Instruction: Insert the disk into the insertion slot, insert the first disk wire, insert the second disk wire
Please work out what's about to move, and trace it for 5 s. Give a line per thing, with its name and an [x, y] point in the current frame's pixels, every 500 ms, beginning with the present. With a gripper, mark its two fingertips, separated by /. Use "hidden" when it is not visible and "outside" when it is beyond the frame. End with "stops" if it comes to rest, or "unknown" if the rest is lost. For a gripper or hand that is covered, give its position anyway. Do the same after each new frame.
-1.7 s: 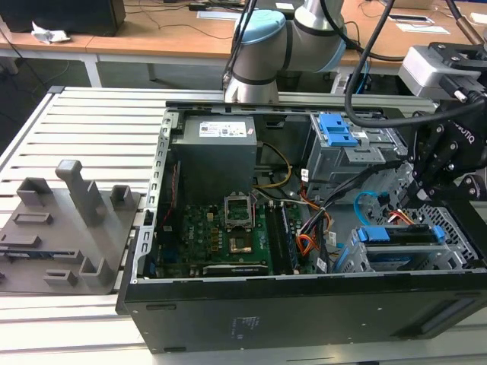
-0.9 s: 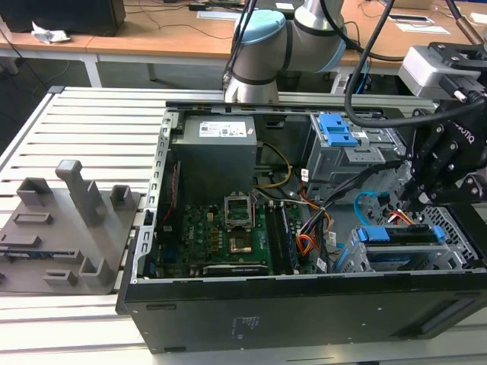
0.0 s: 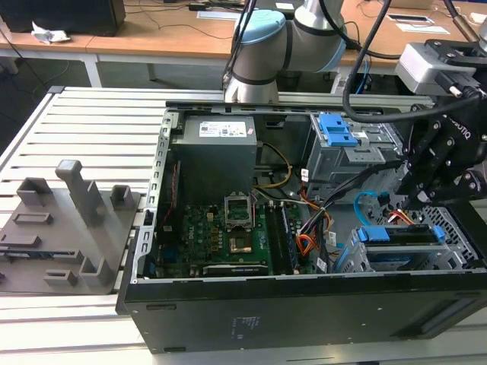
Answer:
gripper: [404, 192]/[411, 205] [398, 184]/[404, 196] [393, 181]/[400, 193] [386, 182]/[393, 194] [383, 186]/[392, 198] [377, 192]/[387, 203] [375, 197]/[386, 208] [375, 197]/[386, 208] [379, 201]/[382, 205] [386, 216]/[389, 219] [390, 223]/[393, 227]

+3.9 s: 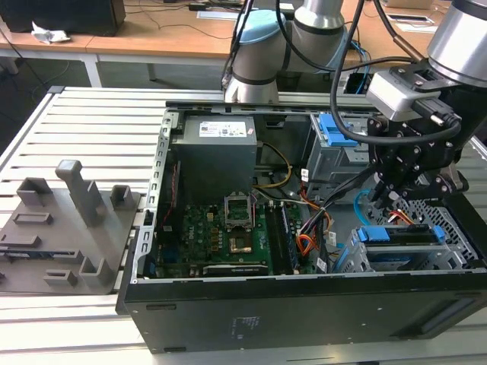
blue SATA cable with black connector: [367, 204] [370, 207] [372, 210] [375, 214] [377, 213] [378, 212] [380, 212] [381, 211] stops
gripper: [379, 201]/[382, 204] [385, 214]/[388, 217] [389, 222]/[392, 226] [397, 224]/[400, 228] [398, 224]/[401, 228] [397, 224]/[400, 228] [397, 223]/[399, 227] [396, 223]/[398, 227] [400, 223]/[402, 227] stops

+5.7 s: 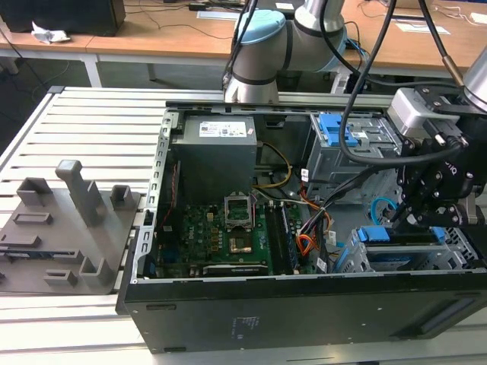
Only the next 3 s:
gripper: [400, 222]/[402, 226] [400, 223]/[402, 227] [400, 224]/[402, 228] [399, 226]/[401, 230] [399, 225]/[402, 231] [407, 209]/[411, 218] [414, 201]/[414, 201]

